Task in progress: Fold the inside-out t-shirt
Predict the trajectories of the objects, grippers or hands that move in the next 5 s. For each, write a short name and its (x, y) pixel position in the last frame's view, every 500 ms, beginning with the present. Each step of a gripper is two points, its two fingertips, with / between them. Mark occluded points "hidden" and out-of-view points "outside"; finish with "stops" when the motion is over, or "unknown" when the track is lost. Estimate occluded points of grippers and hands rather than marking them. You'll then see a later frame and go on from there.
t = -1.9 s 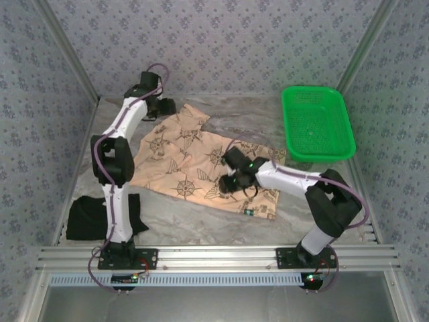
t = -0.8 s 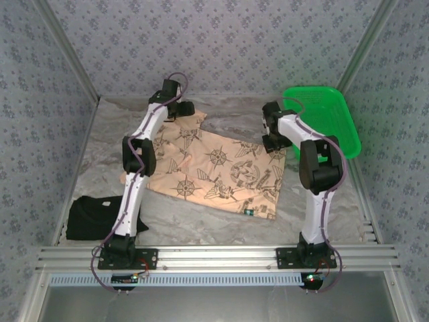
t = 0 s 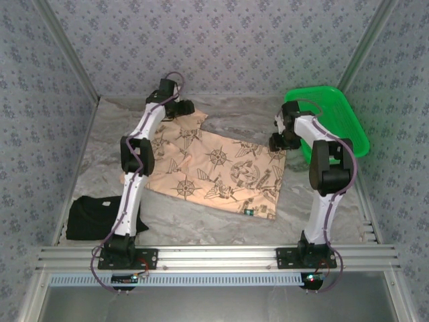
peach printed t-shirt: (204, 166) (204, 166) (204, 166) (206, 163) (208, 160) (207, 165) (205, 171) (204, 176) stops
robot's left gripper: (179, 114)/(191, 111) (178, 110)/(191, 108) (178, 109)/(190, 108) (187, 110)/(187, 110) (186, 98)/(187, 98) (184, 112)/(184, 112) (168, 134)/(168, 134) (153, 152)/(159, 158) (157, 152)/(167, 154) (165, 161)/(167, 162) (158, 161)/(163, 163)
robot's right gripper: (274, 150)/(286, 149) (273, 153)/(283, 152) (274, 155)/(282, 155) (272, 151)/(273, 151) (277, 144)/(277, 144) (279, 150)/(279, 149) (270, 158)/(270, 158) (270, 174)/(275, 170) (268, 176)/(276, 168) (270, 182)/(270, 182) (275, 202)/(275, 196)

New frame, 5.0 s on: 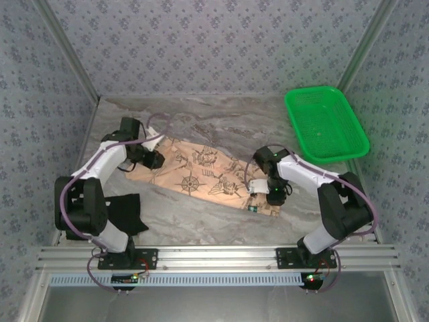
robot's left gripper: (158, 161)/(163, 163) (162, 162)/(172, 159) (149, 141)/(158, 135) (150, 147)/(158, 143) (150, 149)/(158, 145) (149, 149)/(158, 145) (151, 145)/(160, 141) (157, 152)/(166, 148) (163, 140)/(172, 138) (181, 128)/(190, 127) (160, 164)/(170, 161)
robot's right gripper: (276, 203)/(276, 196) (241, 167)/(249, 152) (177, 155)/(181, 140) (172, 158)/(174, 149) (174, 178)/(174, 177) (181, 195)/(178, 187) (201, 158)/(207, 153) (257, 179)/(262, 180) (274, 183)/(279, 184) (256, 174)/(262, 173) (255, 183)/(261, 182)

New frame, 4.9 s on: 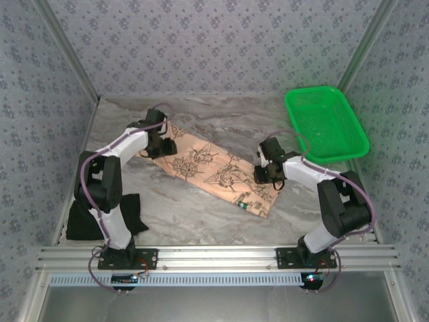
peach printed t-shirt: (209, 170) (211, 169) (219, 166) (219, 166) (220, 167) (223, 180) (218, 181) (215, 182) (212, 182) (209, 182) (206, 178)
robot's left gripper: (163, 155)/(173, 153) (167, 147)/(177, 146) (187, 131)/(196, 132) (191, 136)/(200, 137) (200, 150)/(209, 151) (196, 182)/(207, 180) (190, 141)/(201, 144) (169, 165)/(180, 165) (170, 184)/(181, 181) (179, 157)/(189, 158) (172, 172)/(182, 173)
robot's right gripper: (257, 179)/(263, 178) (238, 202)/(244, 201) (231, 189)/(239, 185) (233, 190)/(240, 187) (239, 197)/(247, 196) (260, 168)/(269, 169) (273, 191)/(282, 195) (270, 172)/(276, 174) (258, 128)/(266, 130) (264, 152)/(272, 157) (258, 141)/(263, 144)

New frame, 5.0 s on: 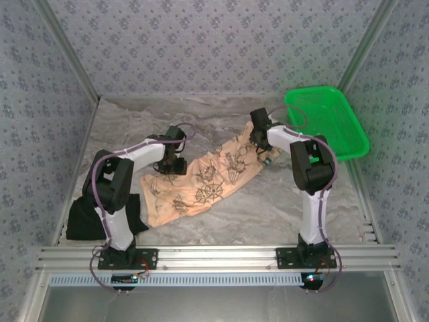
peach printed t-shirt: (206, 178) (218, 178) (227, 179) (225, 178) (224, 176) (224, 176) (224, 178) (223, 184) (223, 189) (223, 183) (222, 170)
robot's left gripper: (172, 173)/(182, 173) (184, 200)/(194, 200) (204, 192)/(215, 192) (204, 192)/(213, 196) (207, 186)/(215, 194) (205, 196)/(202, 213) (201, 210)/(193, 225) (201, 227)/(197, 232) (204, 236)/(204, 236) (208, 196)/(208, 196) (201, 154)/(201, 154)
robot's right gripper: (258, 141)/(263, 143) (241, 116)/(246, 118) (243, 119)/(251, 122) (226, 129)/(234, 129) (209, 124)/(218, 123) (234, 148)/(245, 134) (248, 232)/(239, 210) (246, 234)/(244, 231) (249, 232)/(249, 231) (244, 195)/(244, 194) (241, 148)/(241, 148)

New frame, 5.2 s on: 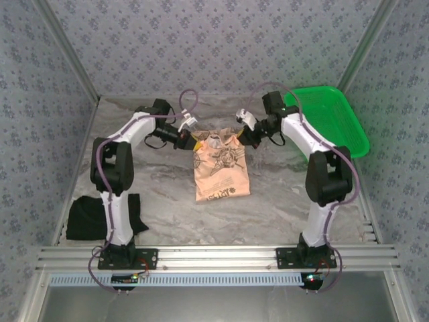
peach printed t-shirt: (221, 165) (221, 154) (221, 152) (217, 159) (222, 188) (222, 188) (220, 185) (218, 180) (217, 176) stops
robot's left gripper: (201, 147)/(201, 147) (183, 128)/(194, 128) (177, 126)/(193, 124) (158, 128)/(178, 125) (176, 150)/(194, 150) (187, 166)/(201, 167) (199, 168)/(202, 168) (202, 153)/(203, 153) (199, 149)/(205, 151) (194, 132)/(208, 139) (202, 131)/(207, 147)
robot's right gripper: (236, 140)/(237, 140) (232, 122)/(240, 120) (230, 140)/(241, 137) (217, 187)/(225, 182) (228, 174)/(241, 170) (236, 156)/(247, 153) (241, 161)/(243, 160) (240, 153)/(240, 153) (242, 151)/(244, 150) (243, 144)/(253, 140) (243, 152)/(248, 142)

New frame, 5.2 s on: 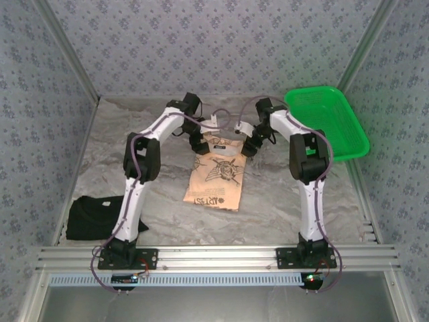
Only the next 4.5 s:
peach printed t-shirt: (218, 174) (217, 175) (218, 173) (219, 172) (218, 173) (218, 176) (219, 173) (217, 130) (218, 157) (219, 178)
robot's left gripper: (206, 135)/(208, 151) (211, 144)/(210, 152) (209, 145)/(208, 149) (206, 126)/(205, 145) (214, 127)/(212, 145) (215, 144)/(215, 144) (202, 143)/(202, 143) (191, 112)/(191, 112) (194, 174)/(194, 174) (197, 211)/(197, 212)
robot's right gripper: (242, 154)/(245, 142) (241, 153)/(241, 153) (242, 148)/(242, 147) (242, 149)/(242, 149) (239, 153)/(239, 153) (242, 156)/(242, 155) (243, 148)/(243, 147) (235, 107)/(235, 106) (230, 170)/(230, 170) (242, 212)/(242, 211)

